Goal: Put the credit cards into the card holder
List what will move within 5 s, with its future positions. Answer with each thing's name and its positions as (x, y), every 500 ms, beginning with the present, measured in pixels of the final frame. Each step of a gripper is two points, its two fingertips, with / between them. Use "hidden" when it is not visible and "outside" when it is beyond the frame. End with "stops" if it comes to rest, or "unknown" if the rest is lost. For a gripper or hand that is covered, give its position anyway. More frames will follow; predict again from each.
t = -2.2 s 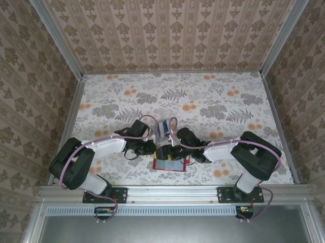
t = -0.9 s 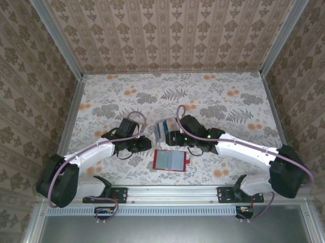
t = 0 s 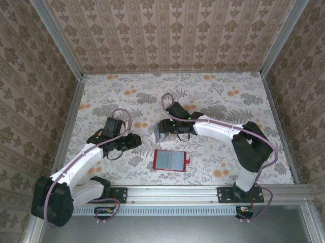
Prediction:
clear plastic tray with cards: (166, 130) (166, 130) (159, 132) (156, 131) (153, 131) stops
gold card with black stripe: hidden hidden (159, 130) (161, 129) (165, 130) (177, 140) (179, 155) (174, 159) (173, 160) (171, 158) (169, 157)
robot's left gripper: (137, 143)/(141, 142) (136, 145)/(140, 144) (137, 146)/(141, 144) (138, 147)/(141, 145) (139, 146)/(143, 145) (145, 150)/(149, 148) (152, 153)/(157, 152) (156, 158)/(159, 157) (157, 157)/(159, 157) (156, 158)/(159, 157) (152, 161)/(155, 160)
robot's right gripper: (162, 128)/(172, 128) (157, 128)/(168, 129) (155, 128)/(160, 129) (158, 129)/(158, 129) (164, 128)/(164, 128) (180, 138)/(181, 139) (181, 156)/(181, 156) (178, 160)/(178, 160) (177, 161)/(177, 161) (177, 157)/(177, 157) (172, 158)/(172, 158)

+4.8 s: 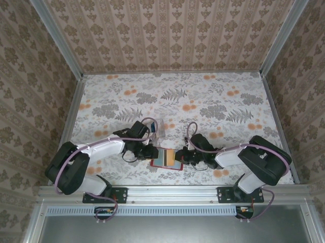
robot's right gripper: (174, 158)/(174, 158) (174, 156)/(174, 156) (168, 154)/(169, 154) (171, 155)/(173, 156) (179, 155)/(188, 156) (179, 155)/(185, 156) (172, 155)/(181, 154) (173, 156)/(181, 154) (170, 157)/(175, 157) (173, 153)/(181, 153) (167, 155)/(175, 155)

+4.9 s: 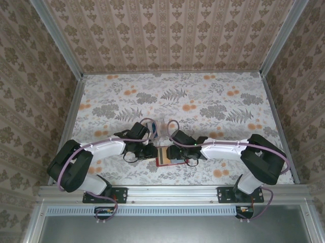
robot's left gripper: (154, 157)/(157, 156) (154, 156)/(156, 156) (153, 155)/(156, 155) (153, 155)/(156, 154) (154, 155)/(156, 155) (155, 155)/(157, 155) (155, 155)/(157, 155) (154, 155)/(156, 155) (153, 154)/(155, 153) (152, 154)/(154, 153) (150, 151)/(152, 151)
robot's right gripper: (170, 154)/(179, 154) (160, 155)/(163, 155) (171, 147)/(179, 147) (178, 156)/(185, 156) (177, 155)/(180, 155) (174, 156)/(177, 156) (169, 155)/(174, 155) (170, 154)/(171, 154) (165, 152)/(168, 152) (164, 154)/(167, 155) (161, 152)/(164, 153)

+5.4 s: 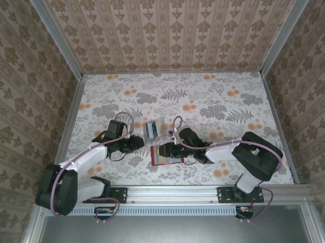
clear plastic tray with cards: (155, 130) (155, 130) (156, 131) (158, 131) (160, 131) (162, 131) (163, 131) (163, 131) (161, 131) (159, 132) (156, 132)
robot's left gripper: (140, 146)/(144, 144) (120, 140)/(134, 132) (119, 140)/(133, 132) (120, 139)/(134, 131) (121, 138)/(135, 130) (122, 138)/(136, 130) (124, 139)/(136, 131) (126, 139)/(138, 130) (126, 139)/(138, 131) stops
robot's right gripper: (157, 152)/(162, 152) (155, 126)/(165, 124) (155, 127)/(164, 124) (157, 128)/(165, 125) (162, 127)/(167, 124) (165, 127)/(165, 127) (169, 125)/(169, 125) (162, 127)/(170, 127) (157, 130)/(165, 129) (155, 128)/(158, 128) (157, 128)/(157, 128)

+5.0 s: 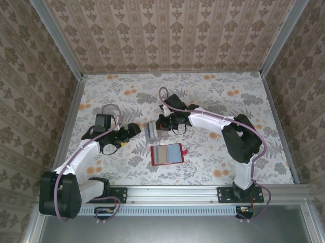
gold card with black stripe: (156, 130) (159, 129) (160, 128) (161, 128) (161, 128) (160, 129) (160, 128) (160, 128) (166, 138) (171, 148) (172, 153)
robot's left gripper: (129, 140)/(140, 131) (130, 140)/(141, 132) (131, 140)/(142, 132) (131, 141)/(142, 132) (133, 140)/(145, 133) (134, 140)/(145, 133) (134, 141)/(146, 134) (134, 140)/(146, 133) (138, 138)/(150, 134) (142, 145)/(155, 143) (139, 156)/(153, 156)
robot's right gripper: (157, 128)/(157, 128) (161, 127)/(162, 127) (161, 128)/(161, 128) (162, 126)/(162, 126) (163, 127)/(163, 127) (161, 130)/(162, 130) (161, 129)/(161, 129) (162, 125)/(162, 125) (169, 125)/(169, 125) (178, 144)/(178, 144) (175, 150)/(175, 150)

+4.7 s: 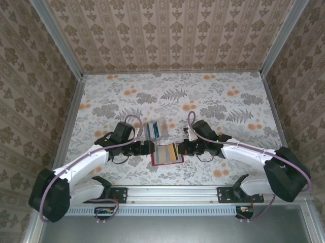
gold card with black stripe: (173, 152) (172, 154) (171, 156) (171, 156) (170, 154) (168, 154) (165, 155) stops
robot's left gripper: (140, 151)/(154, 149) (139, 156)/(152, 156) stops
robot's right gripper: (177, 151)/(177, 151) (174, 150)/(174, 150) (176, 155)/(176, 155) (177, 155)/(177, 155) (176, 154)/(176, 154) (174, 154)/(174, 154) (170, 154)/(170, 154) (168, 153)/(170, 154) (168, 155)/(168, 155) stops

